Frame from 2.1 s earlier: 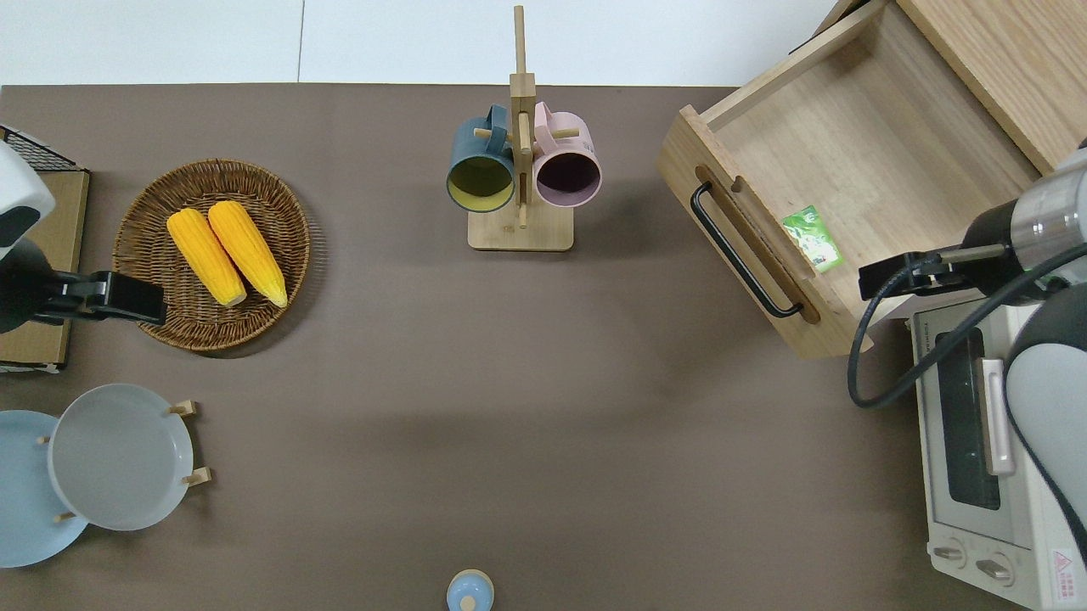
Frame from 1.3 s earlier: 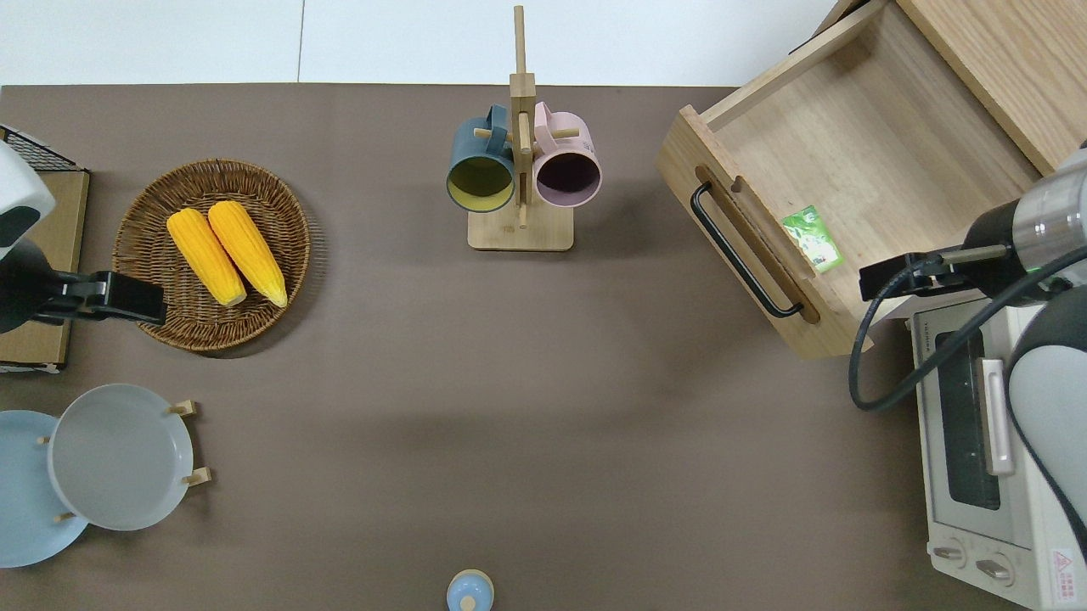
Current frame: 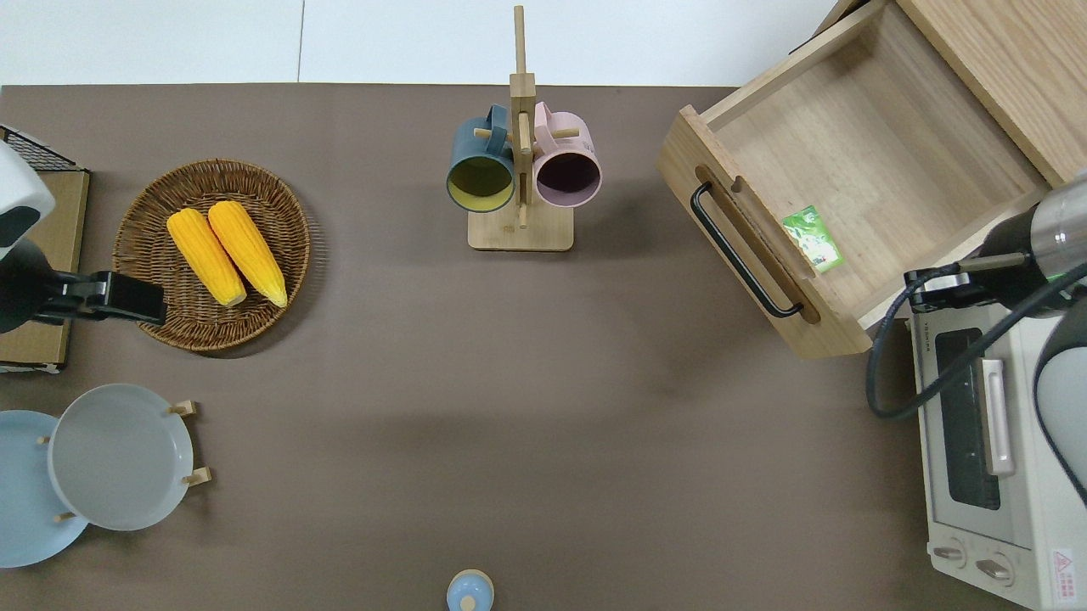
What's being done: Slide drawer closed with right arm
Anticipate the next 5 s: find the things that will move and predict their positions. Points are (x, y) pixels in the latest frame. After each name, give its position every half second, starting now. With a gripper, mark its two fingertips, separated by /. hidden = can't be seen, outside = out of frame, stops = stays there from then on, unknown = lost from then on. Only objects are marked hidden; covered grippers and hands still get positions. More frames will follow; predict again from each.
wooden drawer with black handle: (858, 183) (858, 183) (858, 183) (858, 183) (858, 183) (858, 183) (858, 183) (867, 177) (897, 156) (943, 125) (981, 100)
right gripper: (907, 280)/(912, 302) (901, 290)/(904, 312) (805, 305)/(807, 324) (709, 318)/(709, 335) (697, 302)/(704, 315) (723, 274)/(733, 288) (730, 263)/(740, 276) (753, 246)/(763, 260) (798, 217)/(808, 231) (845, 187)/(855, 201) (882, 164)/(892, 178)

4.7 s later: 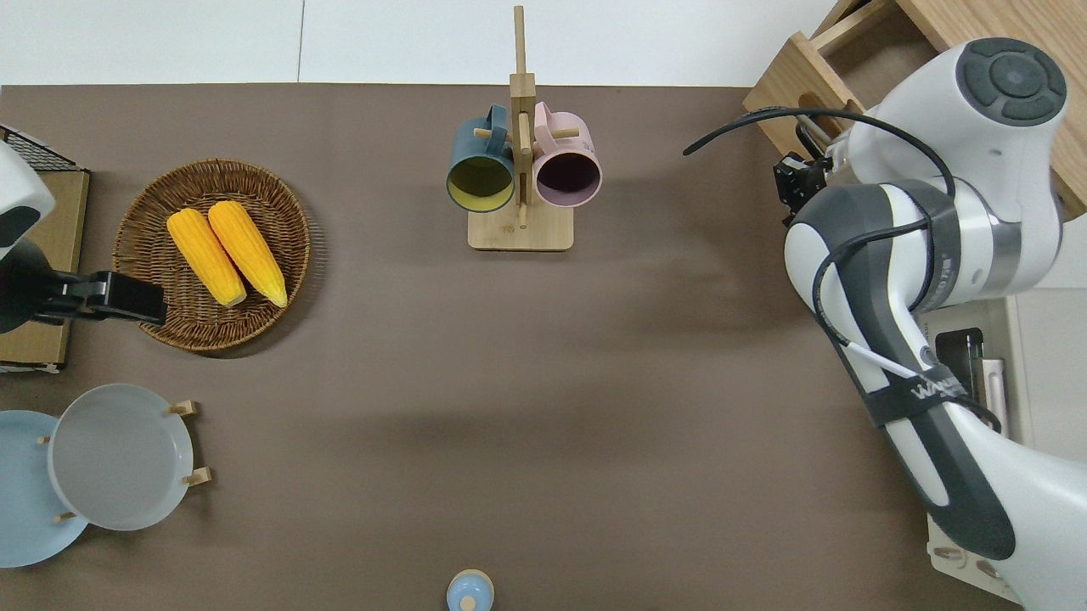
wooden drawer with black handle: (965, 110) (992, 93) (1009, 81) (1023, 71) stops
right gripper: (866, 173)/(876, 187) (894, 157)/(904, 171) (913, 146)/(924, 160) (930, 137)/(940, 151) (933, 136)/(943, 150) (916, 146)/(926, 159) (885, 162)/(896, 175) (855, 186)/(864, 200) (823, 241)/(828, 258) (798, 287)/(800, 306) (796, 297)/(799, 315)

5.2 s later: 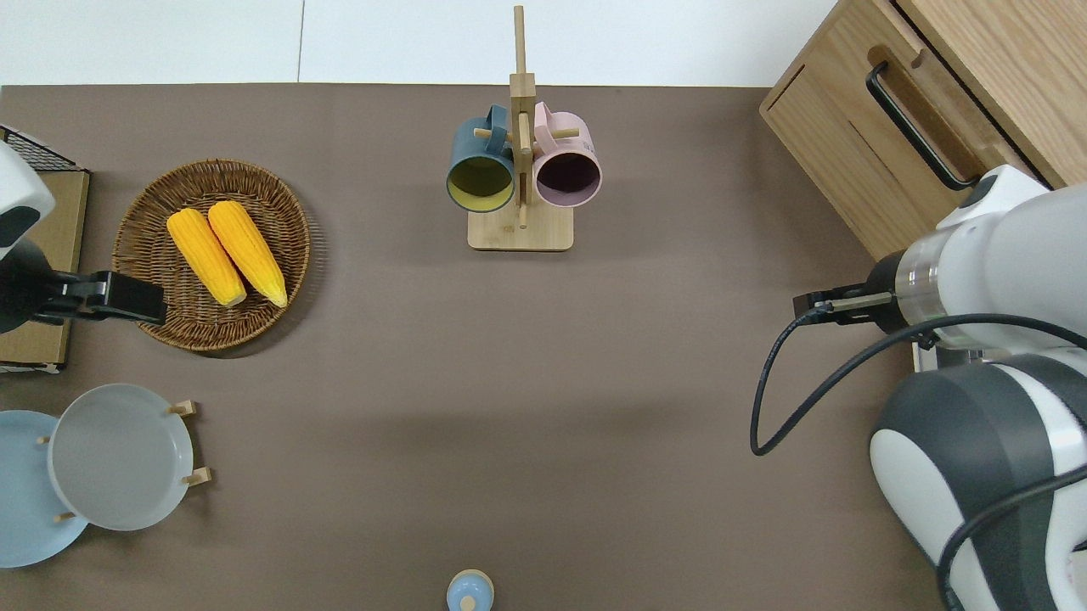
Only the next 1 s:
right gripper: (795, 300)/(798, 319) (805, 302)/(809, 322) (815, 304)/(820, 326)

